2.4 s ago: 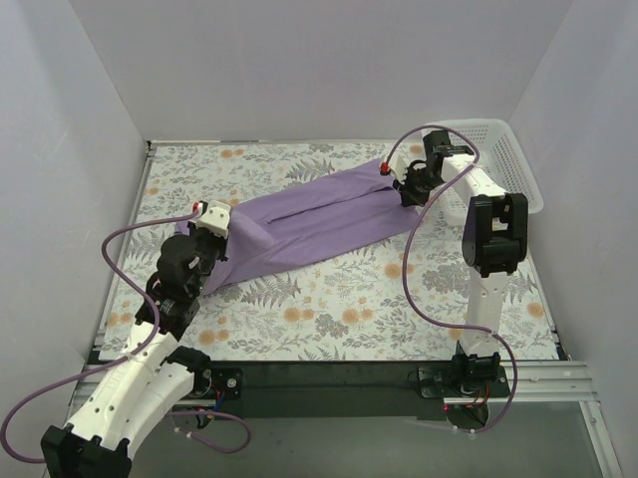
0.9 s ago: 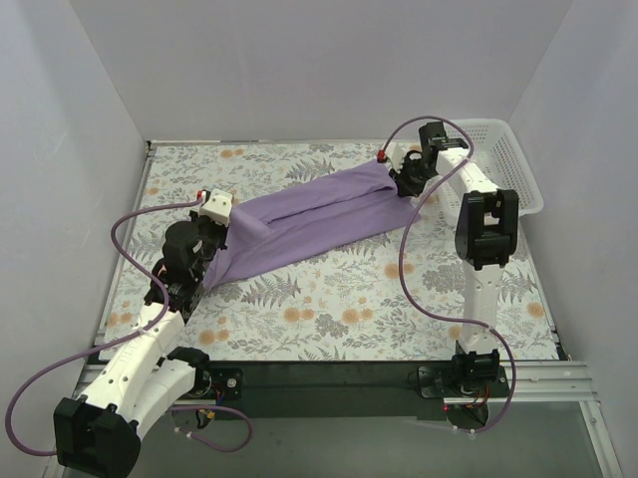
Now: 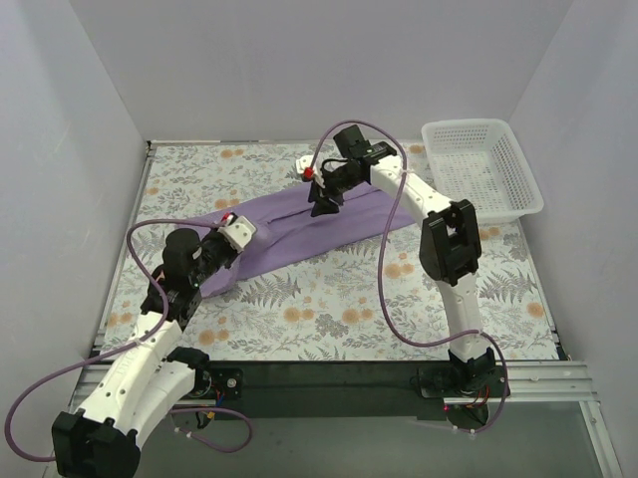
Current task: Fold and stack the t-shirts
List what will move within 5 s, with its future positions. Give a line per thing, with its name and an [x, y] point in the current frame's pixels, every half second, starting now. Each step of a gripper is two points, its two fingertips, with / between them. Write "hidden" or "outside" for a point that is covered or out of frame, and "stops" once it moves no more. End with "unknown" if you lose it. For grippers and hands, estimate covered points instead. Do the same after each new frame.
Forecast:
robot's left gripper: [244, 230]/[246, 232] [261, 261]/[263, 263] [267, 278]/[268, 281] [270, 282]/[271, 285] [270, 285]/[270, 287] [270, 286]/[271, 288] [268, 280]/[269, 282] [265, 270]/[267, 273] [261, 251]/[262, 253] [249, 219]/[250, 222] [243, 207]/[244, 209]
robot's right gripper: [312, 215]/[310, 202] [305, 253]/[297, 238] [279, 261]/[266, 245] [274, 283]/[261, 272] [287, 273]/[281, 267] [300, 281]/[291, 271] [300, 278]/[290, 264] [290, 277]/[284, 268] [281, 248]/[281, 248] [270, 227]/[270, 227] [266, 210]/[266, 210]

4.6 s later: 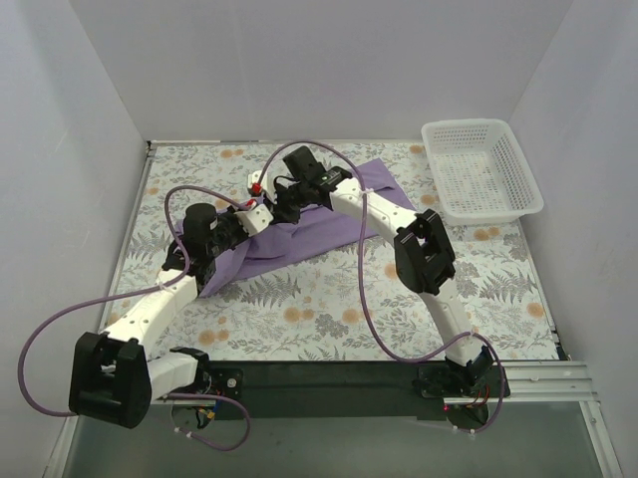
robot's left gripper: [246, 216]/[248, 218] [241, 204]/[243, 206] [231, 196]/[232, 198] [229, 198]/[231, 200] [228, 194]/[230, 195] [225, 193]/[227, 195] [205, 191]/[231, 198] [196, 251]/[219, 238] [191, 287]/[204, 260] [193, 286]/[199, 269] [188, 282]/[189, 279]
robot's right gripper: [270, 223]/[270, 223] [265, 208]/[265, 208] [259, 198]/[259, 198] [258, 195]/[258, 195] [259, 192]/[259, 192] [257, 189]/[257, 189] [279, 204]/[288, 182] [363, 243]/[368, 226] [404, 236]/[416, 226] [404, 237]/[415, 226] [408, 240]/[417, 225]

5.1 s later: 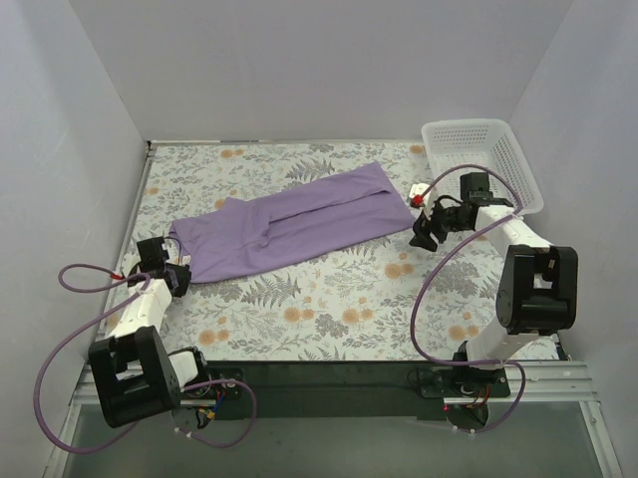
purple t-shirt: [290, 226] [289, 226] [294, 231] [306, 246] stops
robot's left gripper: [186, 282]/[187, 279] [187, 283]/[188, 280] [184, 277]/[185, 274] [189, 277]/[190, 274] [190, 225]/[209, 207] [238, 200]/[255, 197] [261, 207]/[270, 207] [261, 206]/[262, 206] [257, 212]/[261, 213] [246, 216]/[258, 216] [215, 286]/[226, 259]
robot's right gripper: [409, 243]/[415, 224] [395, 238]/[394, 220] [403, 229]/[403, 229] [423, 288]/[423, 281] [385, 262]/[386, 245] [372, 265]/[373, 252] [375, 263]/[376, 251] [377, 263]/[378, 251] [377, 263]/[378, 252] [379, 264]/[380, 253] [378, 262]/[380, 246]

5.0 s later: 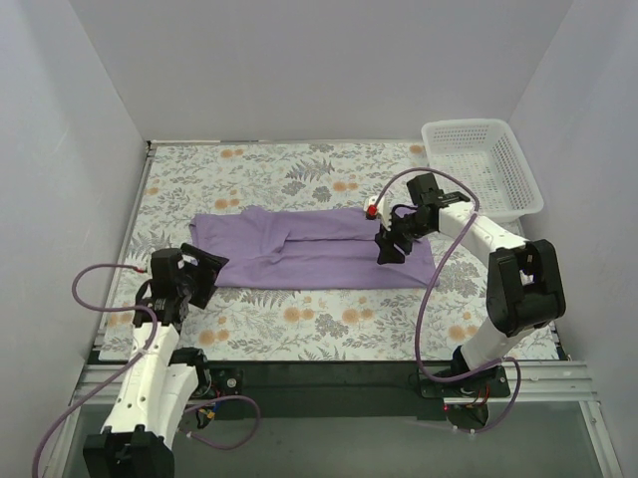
purple t-shirt: [308, 249] [308, 249] [308, 240] [308, 239] [310, 238] [355, 245] [357, 245] [346, 241] [325, 234] [324, 235] [315, 251]
robot's left gripper: [215, 286]/[226, 259] [214, 290]/[215, 283] [200, 236]/[203, 228] [173, 223]/[193, 196] [196, 263]/[212, 237] [233, 243]/[243, 223] [259, 209]/[262, 204] [236, 195]/[237, 193] [196, 202]/[218, 180] [202, 239]/[222, 220] [219, 242]/[236, 231]
robot's right gripper: [378, 262]/[380, 246] [373, 254]/[376, 238] [360, 246]/[362, 230] [316, 208]/[325, 199] [329, 211]/[329, 211] [381, 234]/[394, 227] [384, 245]/[394, 228] [383, 250]/[391, 232] [339, 316]/[335, 291] [341, 297]/[341, 286] [308, 320]/[308, 320]

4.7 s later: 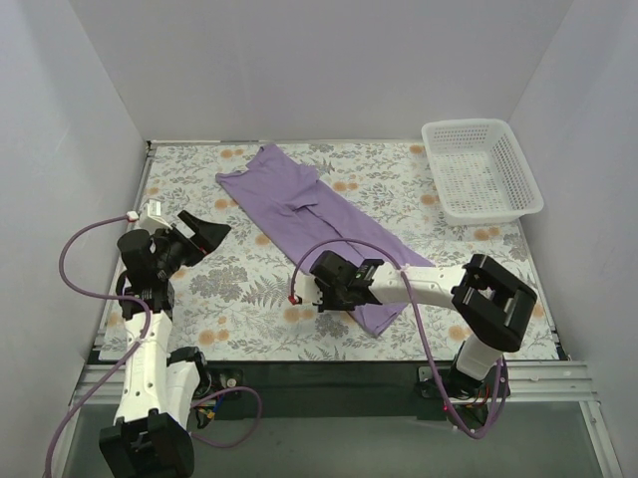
purple t-shirt: [323, 236] [308, 264] stops
robot's left gripper: [210, 239]/[229, 226] [221, 242]/[238, 233] [247, 244]/[265, 239] [243, 249]/[263, 245] stops
robot's right gripper: [337, 301]/[337, 301] [297, 328]/[294, 318] [348, 203]/[362, 186] [317, 188]/[333, 190] [319, 189]/[327, 193] [319, 193]/[320, 194] [321, 182]/[321, 182] [318, 181]/[318, 181] [300, 192]/[300, 192] [295, 188]/[295, 188] [275, 206]/[275, 206]

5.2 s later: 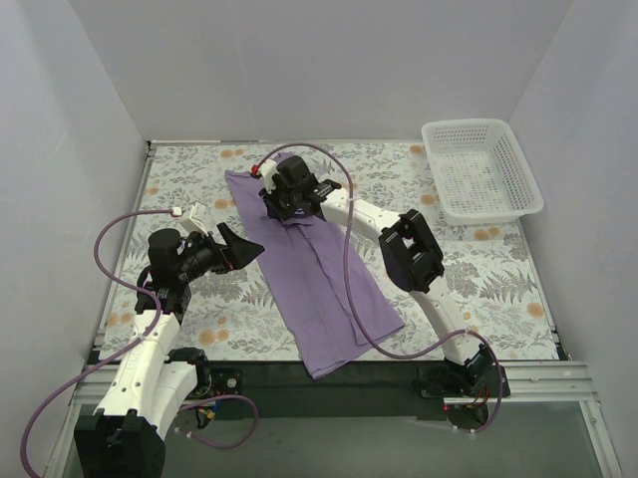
robot's left gripper: [244, 251]/[263, 247] [247, 258]/[265, 249] [259, 240]/[274, 228] [263, 207]/[272, 199] [270, 214]/[278, 207] [271, 213]/[279, 207] [270, 211]/[280, 203] [240, 177]/[266, 175] [339, 326]/[353, 344] [318, 351]/[333, 367] [320, 352]/[330, 363]
robot's right gripper: [271, 214]/[274, 210] [318, 214]/[321, 191] [333, 226]/[338, 207] [303, 218]/[308, 199] [302, 215]/[307, 197] [307, 205]/[307, 204] [313, 218]/[319, 201] [361, 230]/[371, 196] [400, 314]/[391, 284] [403, 323]/[394, 294] [399, 332]/[387, 305]

